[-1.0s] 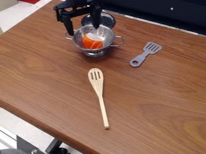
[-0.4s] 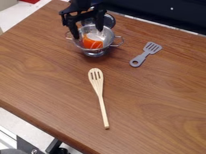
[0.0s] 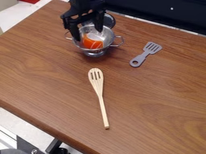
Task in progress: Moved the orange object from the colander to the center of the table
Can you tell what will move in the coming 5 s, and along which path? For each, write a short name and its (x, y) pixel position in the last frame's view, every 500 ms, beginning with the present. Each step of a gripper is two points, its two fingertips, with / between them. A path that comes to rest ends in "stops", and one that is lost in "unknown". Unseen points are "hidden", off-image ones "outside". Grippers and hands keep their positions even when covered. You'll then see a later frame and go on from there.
orange salmon sushi toy: (93, 41) (93, 41) (93, 41) (95, 40) (96, 36) (98, 41) (101, 51) (107, 62) (129, 76) (144, 74) (147, 64)
black robot gripper: (78, 41)/(100, 32) (80, 44)/(101, 34) (86, 47)/(106, 39) (90, 48)/(106, 39) (90, 44)/(104, 34) (91, 49)/(105, 38) (93, 61)/(107, 49) (99, 73)/(113, 60) (122, 87)/(136, 72) (139, 84)/(150, 69) (143, 75)/(153, 60)

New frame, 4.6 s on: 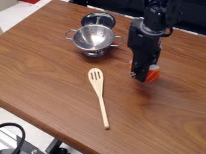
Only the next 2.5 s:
orange salmon sushi toy: (145, 71) (148, 63) (151, 59) (156, 62) (158, 64) (159, 64)
black robot gripper: (141, 82)/(152, 67) (143, 73)/(153, 59) (146, 69)/(156, 55) (149, 71)/(160, 57) (148, 72)/(160, 56) (146, 71)/(159, 56)

